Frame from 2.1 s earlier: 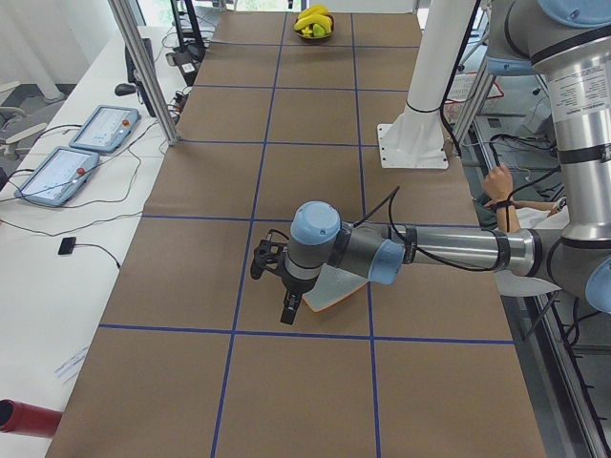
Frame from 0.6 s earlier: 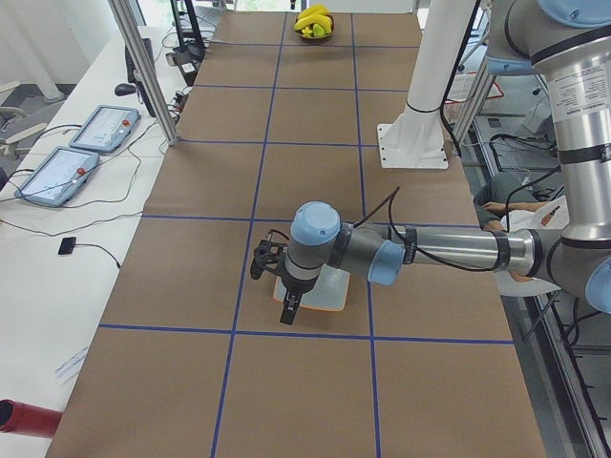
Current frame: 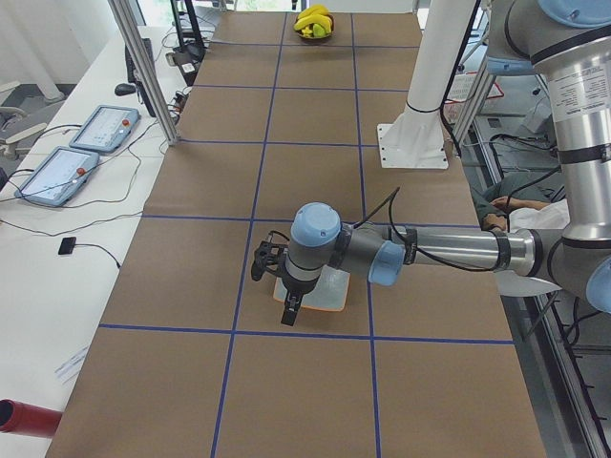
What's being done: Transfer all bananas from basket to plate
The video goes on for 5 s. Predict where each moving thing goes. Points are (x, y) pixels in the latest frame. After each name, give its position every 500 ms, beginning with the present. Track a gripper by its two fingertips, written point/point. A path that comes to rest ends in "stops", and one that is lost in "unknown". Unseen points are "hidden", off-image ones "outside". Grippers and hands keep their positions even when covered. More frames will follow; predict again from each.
robot's right gripper: (295, 11)/(294, 4) (296, 11)/(295, 4) (303, 13)/(302, 6) (314, 18)/(314, 10) (317, 20)/(317, 13) (319, 24)/(319, 16) (321, 24)/(321, 16) stops

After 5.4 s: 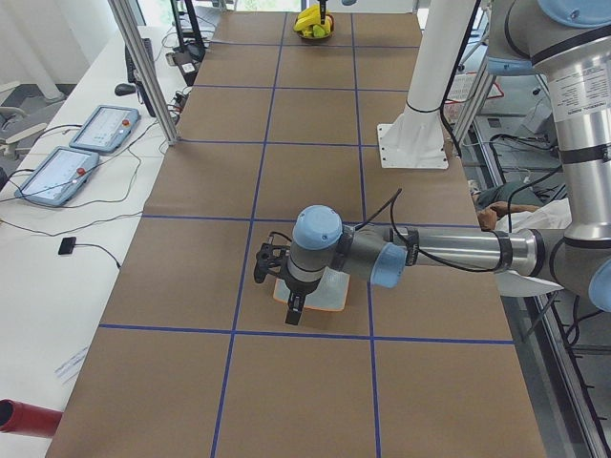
yellow banana: (313, 21) (312, 20) (311, 20) (305, 19) (299, 20) (289, 31) (278, 43) (279, 56) (286, 71) (290, 80) (293, 89)
robot's left gripper: (291, 319)/(298, 286) (291, 319)/(298, 287) (291, 319)/(298, 287) (291, 319)/(298, 287) (290, 307)/(295, 275) (274, 256)/(275, 224) (267, 181)/(263, 153) (275, 140)/(269, 116) (289, 118)/(282, 96) (292, 109)/(285, 88) (292, 102)/(286, 81)
robot's right gripper: (324, 25)/(324, 20) (323, 24)/(323, 20) (322, 23)/(321, 19) (318, 19)/(318, 16) (310, 22)/(310, 20) (295, 32)/(295, 30) (288, 43)/(289, 42) (290, 57)/(292, 56) (299, 74)/(301, 73) (308, 83)/(309, 82) (311, 86)/(313, 84)

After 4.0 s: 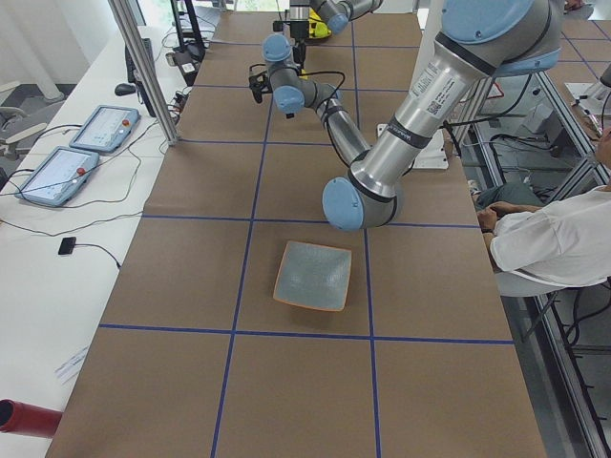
yellow banana: (286, 72) (290, 80) (293, 89) (295, 91) (295, 91) (296, 91) (296, 91) (294, 106) (292, 129) (294, 181) (297, 245)
robot's left gripper: (289, 117)/(282, 96) (292, 109)/(285, 88) (292, 102)/(286, 81) (292, 97)/(286, 75) (292, 95)/(286, 76) (290, 90)/(288, 82) (291, 91)/(288, 83) (292, 96)/(290, 88) (288, 123)/(286, 115) (283, 187)/(282, 178) (281, 249)/(280, 238)
robot's right gripper: (299, 74)/(301, 73) (308, 83)/(310, 82) (311, 86)/(313, 85) (314, 86)/(315, 85) (317, 84)/(318, 84) (316, 85)/(317, 84) (316, 84)/(317, 84) (312, 77)/(315, 76) (299, 64)/(304, 63) (288, 52)/(295, 50) (287, 45)/(293, 42)

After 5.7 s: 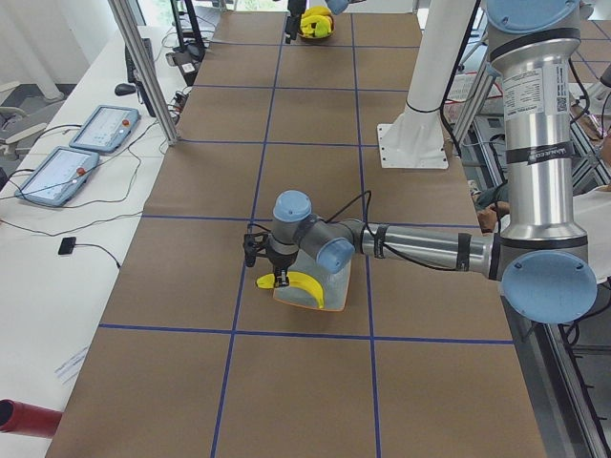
yellow banana: (296, 282) (302, 286) (308, 290) (310, 283) (312, 277) stops
robot's left gripper: (278, 286)/(276, 276) (282, 291)/(280, 281) (289, 294)/(288, 284) (292, 294)/(291, 284) (293, 295)/(291, 275) (296, 275)/(295, 255) (291, 247)/(289, 226) (287, 229)/(284, 208) (288, 224)/(284, 203) stops
robot's right gripper: (288, 45)/(293, 41) (289, 45)/(294, 41) (289, 45)/(294, 41) (289, 45)/(294, 41) (289, 45)/(294, 41) (291, 39)/(296, 35) (300, 28)/(302, 22) (305, 19)/(306, 11) (322, 15)/(322, 6) (329, 21)/(329, 13) (328, 23)/(328, 16)

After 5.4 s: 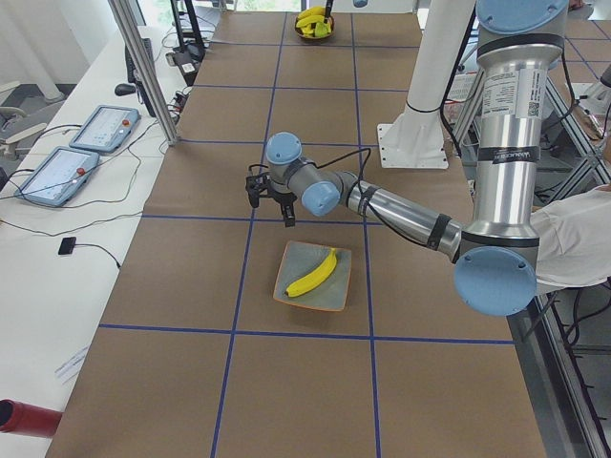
curved yellow banana: (313, 11) (313, 11) (311, 13) (308, 14) (298, 26) (287, 39) (279, 49) hidden hidden hidden hidden
robot's left gripper: (288, 224)/(284, 203) (288, 224)/(284, 203) (288, 223)/(284, 202) (288, 223)/(284, 201) (282, 213)/(278, 192) (274, 168)/(267, 149) (280, 121)/(273, 103) (280, 101)/(274, 84) (277, 97)/(271, 79) (279, 94)/(272, 77) (279, 91)/(274, 80)
robot's right gripper: (326, 24)/(327, 17) (326, 24)/(327, 20) (325, 23)/(326, 20) (322, 20)/(322, 18) (312, 18)/(312, 17) (295, 31)/(296, 30) (290, 55)/(292, 54) (299, 76)/(300, 75) (307, 78)/(308, 78) stops

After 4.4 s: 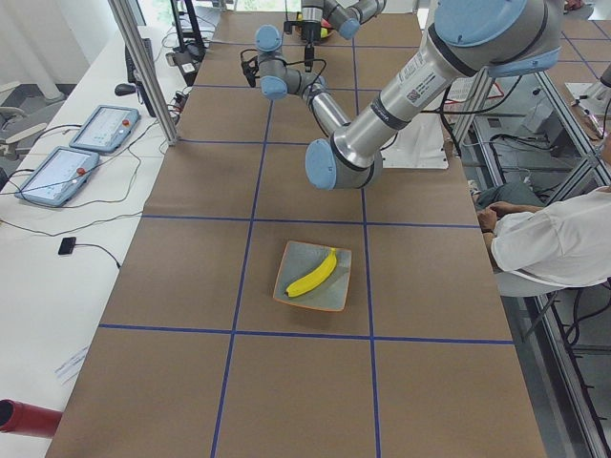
curved yellow banana: hidden hidden hidden hidden hidden hidden (276, 215) (282, 229) (287, 243) (294, 249) (301, 252)
robot's left gripper: (279, 94)/(271, 77) (279, 91)/(274, 79) (280, 89)/(276, 81) (278, 96)/(274, 88) (262, 128)/(257, 119) (259, 192)/(252, 184) (273, 242)/(266, 234) (277, 256)/(268, 250) (277, 262)/(268, 256) (281, 263)/(272, 257) (292, 267)/(284, 261)
robot's right gripper: (307, 78)/(308, 79) (304, 79)/(305, 79) (303, 80)/(304, 80) (303, 63)/(305, 64) (294, 46)/(298, 47) stops

